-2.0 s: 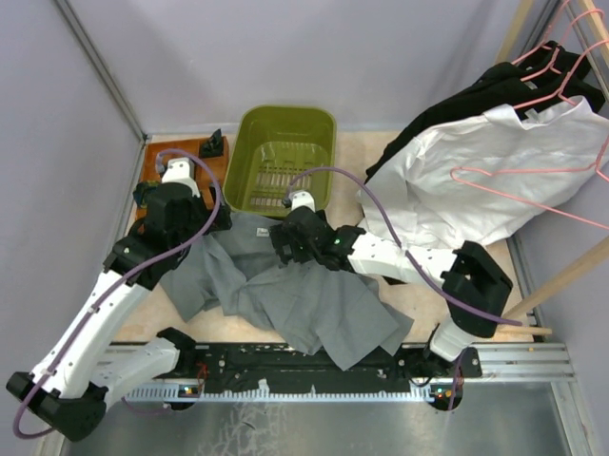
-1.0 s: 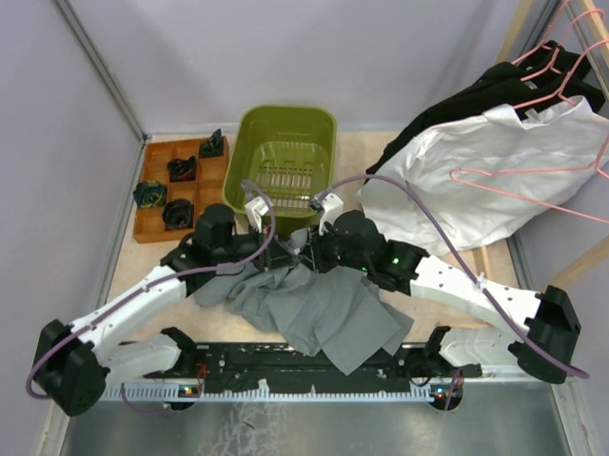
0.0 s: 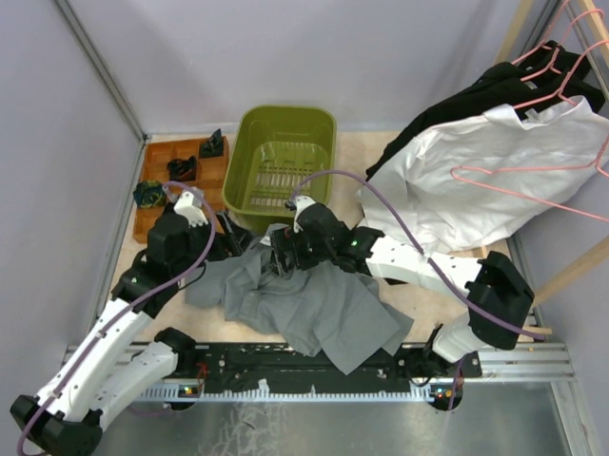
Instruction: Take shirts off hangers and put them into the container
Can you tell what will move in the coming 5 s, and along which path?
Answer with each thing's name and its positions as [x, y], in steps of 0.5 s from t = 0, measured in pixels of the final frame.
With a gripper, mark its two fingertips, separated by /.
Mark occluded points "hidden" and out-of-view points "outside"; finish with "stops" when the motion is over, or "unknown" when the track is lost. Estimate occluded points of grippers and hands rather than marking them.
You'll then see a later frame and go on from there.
grey shirt: [300, 295] [300, 299] [302, 302] [308, 303] [310, 304] [309, 303] [308, 303] [304, 262] [288, 193] [273, 142] [288, 169]
robot's left gripper: [232, 237]/[255, 234] [218, 239]/[240, 233] [192, 240]/[215, 231] [197, 247]/[221, 238] [195, 246]/[220, 237] [199, 247]/[224, 238] [199, 248]/[224, 240] stops
robot's right gripper: [269, 268]/[298, 257] [256, 263]/[287, 254] [254, 275]/[284, 260] [273, 288]/[301, 270] [276, 285]/[304, 267] [284, 302]/[313, 284] [289, 290]/[293, 287] [280, 232]/[281, 231] [271, 141]/[273, 140] [263, 56]/[266, 55] [274, 153]/[276, 152]

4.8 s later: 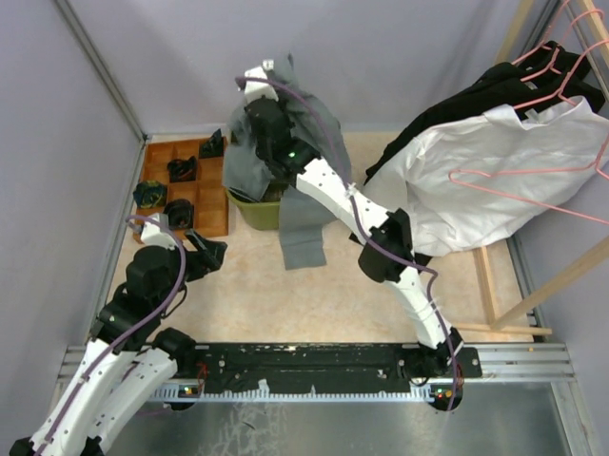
grey shirt: [287, 163] [288, 176] [289, 189] [290, 189] [291, 187] [291, 186] [291, 187] [291, 188] [290, 190] [289, 183] [288, 176]
robot's left gripper: [200, 252]/[224, 243] [202, 254]/[227, 245] [205, 255]/[230, 247] [207, 256]/[235, 248] [205, 253]/[235, 249] [202, 249]/[234, 247] [199, 248]/[231, 246] stops
robot's right gripper: [274, 106]/[275, 106] [273, 172]/[276, 171] [257, 170]/[277, 160] [267, 173]/[298, 156] [297, 259]/[324, 246] [288, 261]/[314, 249] [298, 258]/[301, 257] [298, 225]/[299, 225] [277, 223]/[302, 212] [288, 268]/[316, 257] [303, 262]/[305, 261]

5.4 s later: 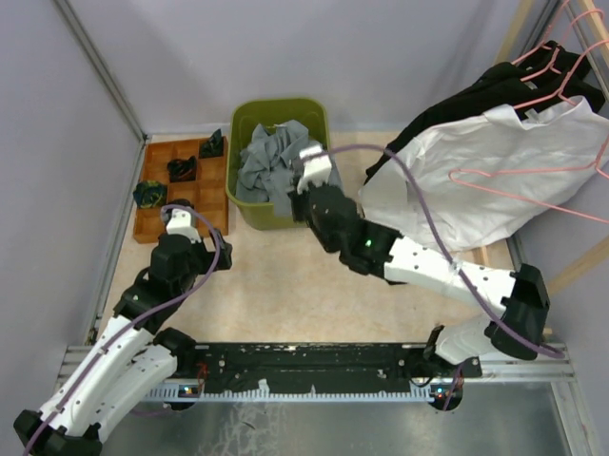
grey shirt: [287, 171] [275, 154] [282, 165] [281, 166] [277, 168] stops
robot's left gripper: [197, 248]/[229, 245] [195, 248]/[228, 244] [195, 247]/[227, 244] [196, 248]/[228, 245] [196, 248]/[228, 245] [196, 248]/[229, 245] [197, 248]/[229, 245] [197, 248]/[229, 245] [204, 244]/[236, 243] [219, 229]/[247, 230] [273, 194]/[292, 203]
robot's right gripper: [291, 186]/[292, 185] [227, 106]/[228, 105] [267, 181]/[269, 180] [277, 173]/[297, 163] [291, 185]/[304, 179] [279, 211]/[294, 205] [281, 157]/[296, 151] [280, 194]/[303, 180] [282, 190]/[310, 167] [305, 290]/[313, 256] [319, 314]/[331, 286]

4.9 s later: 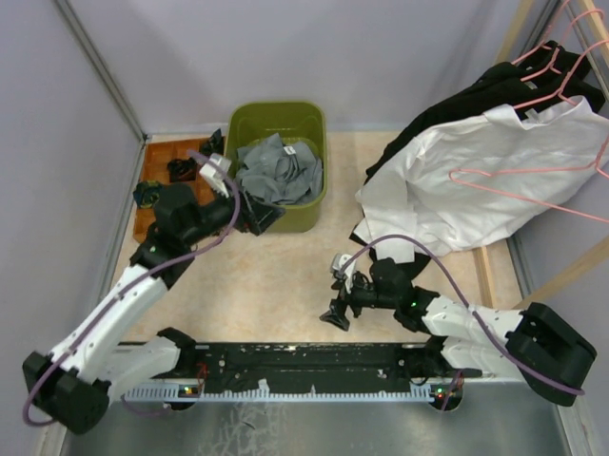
robot's left gripper: [263, 200]/[283, 209] [351, 162]/[364, 184] [401, 149]/[409, 176] [422, 140]/[432, 166] [438, 137]/[445, 157] [443, 142]/[448, 159] [449, 142]/[452, 153] [454, 145]/[454, 145] [452, 140]/[452, 140] [450, 137]/[450, 137] [441, 134]/[441, 134]
robot's right gripper: [319, 316]/[330, 287] [320, 313]/[334, 289] [321, 311]/[337, 287] [323, 314]/[339, 290] [324, 320]/[340, 296] [316, 316]/[332, 294] [315, 318]/[331, 296] [321, 310]/[338, 286] [324, 310]/[342, 286] stops

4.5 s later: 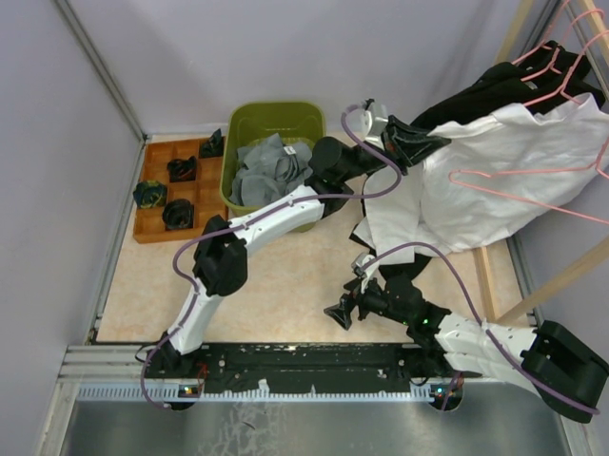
white shirt: [481, 178] [477, 178] [470, 179] [443, 183] [402, 201] [374, 233] [370, 249] [373, 248] [374, 238] [360, 245] [340, 266]
pink wire hanger: [543, 106] [535, 107] [517, 110] [456, 123] [391, 154] [360, 198] [364, 225] [363, 227] [340, 221] [322, 238] [313, 253]
robot's left gripper: [449, 137]/[449, 137] [441, 131]/[441, 131] [424, 144]/[424, 144] [371, 158]/[371, 158] [314, 190]/[314, 190] [282, 233]/[282, 233] [286, 249]/[286, 249] [295, 256]/[295, 256] [289, 247]/[298, 280] [246, 225]/[274, 244] [206, 217]/[236, 226]
robot's right gripper: [324, 309]/[343, 286] [325, 309]/[343, 286] [326, 308]/[345, 285] [328, 292]/[349, 270] [323, 277]/[343, 255] [310, 233]/[336, 223] [313, 216]/[342, 228] [319, 224]/[331, 231] [323, 227]/[324, 228] [303, 264]/[304, 263] [321, 271]/[320, 269]

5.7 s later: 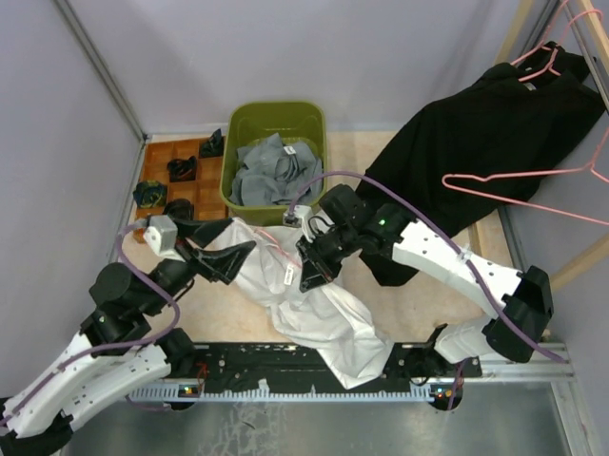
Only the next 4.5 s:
white shirt: [309, 296] [306, 296] [305, 296] [305, 296] [300, 286] stops
pink wire hanger: [300, 274] [298, 271] [298, 272] [298, 271] [271, 249] [253, 237] [257, 241] [261, 244] [262, 247] [254, 249]
robot's left gripper: [233, 220]/[255, 241] [269, 241]/[281, 265] [276, 236]/[286, 255] [288, 244]/[288, 245] [257, 216]/[257, 216] [236, 210]/[236, 210] [240, 214]/[240, 214] [247, 217]/[247, 217] [243, 220]/[243, 220] [238, 227]/[238, 227]
robot's right gripper: [301, 289]/[302, 287] [287, 284]/[288, 283] [288, 289]/[288, 288] [290, 290]/[291, 289] [292, 281]/[304, 263] [306, 251]/[316, 238] [307, 260]/[315, 250] [313, 263]/[314, 261] [309, 269]/[310, 267] [315, 245]/[316, 245]

